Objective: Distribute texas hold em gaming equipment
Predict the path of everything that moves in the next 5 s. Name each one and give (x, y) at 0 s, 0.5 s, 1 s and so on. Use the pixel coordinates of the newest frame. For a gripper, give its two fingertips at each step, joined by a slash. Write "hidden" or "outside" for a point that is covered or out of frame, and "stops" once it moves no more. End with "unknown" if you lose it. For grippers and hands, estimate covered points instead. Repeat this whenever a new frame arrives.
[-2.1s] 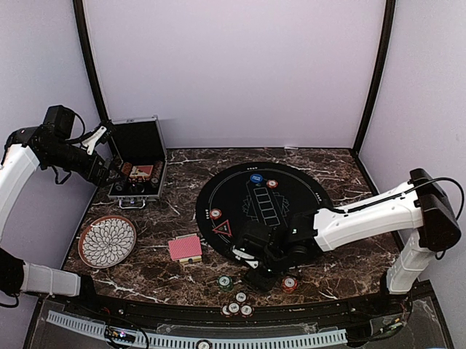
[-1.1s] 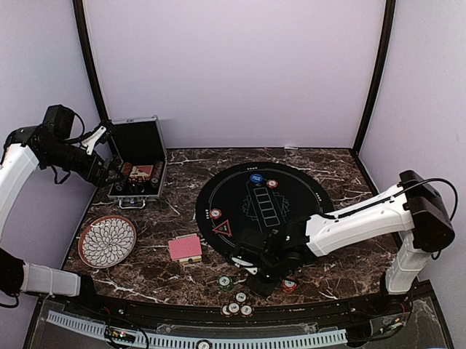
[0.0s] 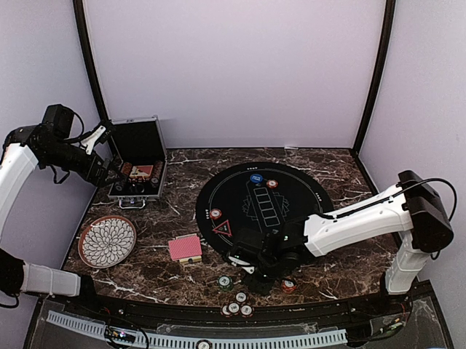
right gripper: (249, 286)/(261, 293) (243, 255)/(253, 262) (236, 213)/(245, 220) (232, 204)/(240, 211) (230, 211)/(239, 219) (235, 235)/(248, 246) (245, 278)/(262, 289) (245, 282)/(262, 293) stops

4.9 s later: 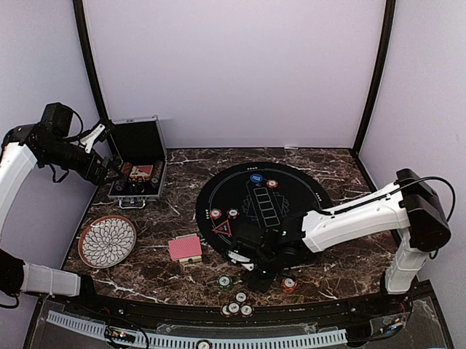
right gripper: (248, 284)/(261, 292) (255, 248)/(266, 255) (278, 178)/(287, 183) (282, 177)/(290, 182) (272, 176)/(283, 183) (260, 192)/(274, 201) (240, 285)/(257, 296) (237, 296)/(255, 309) (233, 304)/(251, 316) (228, 308)/(246, 319) (227, 308)/(244, 318)

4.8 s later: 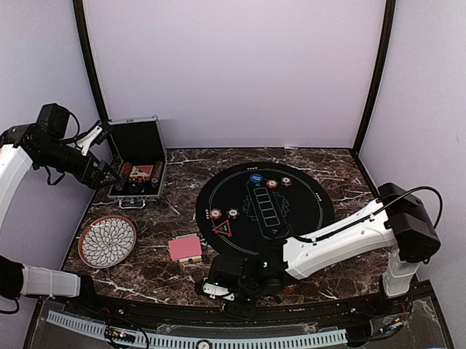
black poker chip: hidden hidden hidden hidden hidden (262, 237) hidden hidden hidden (286, 246) hidden
right gripper: (226, 308)/(244, 318) (228, 308)/(243, 316) (231, 306)/(245, 314) (238, 303)/(251, 310) (264, 261)/(275, 267) (279, 251)/(291, 259) (257, 235)/(268, 245) (261, 236)/(270, 243) (280, 244)/(289, 251) (232, 259)/(248, 270) (217, 278)/(234, 289)

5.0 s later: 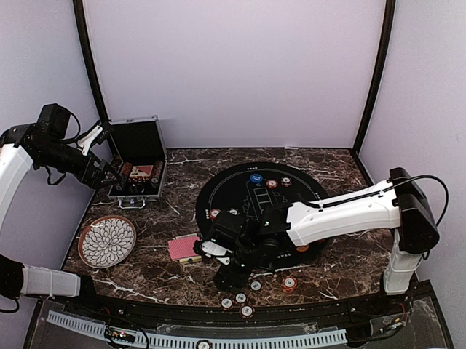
right gripper: (216, 280)/(233, 291) (215, 286)/(234, 296) (216, 284)/(233, 293) (216, 284)/(232, 292) (216, 283)/(232, 292) (216, 282)/(232, 291) (217, 283)/(232, 291) (218, 283)/(232, 291) (218, 278)/(232, 286) (228, 235)/(239, 242) (236, 227)/(246, 234)

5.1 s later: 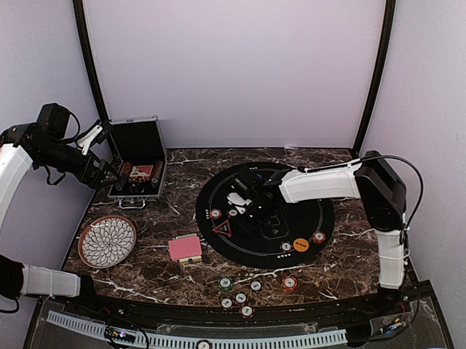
green poker chip: (226, 282) (226, 282) (226, 282) (226, 282) (226, 282) (226, 282) hidden hidden hidden (214, 300) (204, 313)
green poker chip: hidden hidden hidden hidden hidden hidden hidden hidden hidden (217, 297) (210, 305)
right gripper: (238, 225)/(248, 232) (235, 226)/(245, 233) (234, 225)/(244, 234) (228, 226)/(241, 236) (217, 244)/(233, 255) (215, 275)/(232, 286) (215, 282)/(232, 292) stops

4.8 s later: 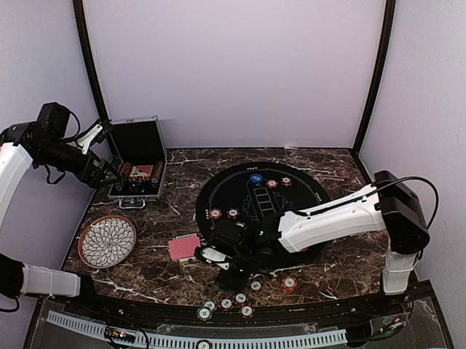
right gripper: (218, 281)/(234, 291) (217, 283)/(234, 293) (217, 284)/(234, 293) (217, 283)/(233, 291) (220, 272)/(234, 279) (252, 214)/(263, 221) (279, 188)/(288, 194) (277, 187)/(288, 194) (259, 216)/(272, 225) (232, 260)/(248, 270) (218, 284)/(235, 295)

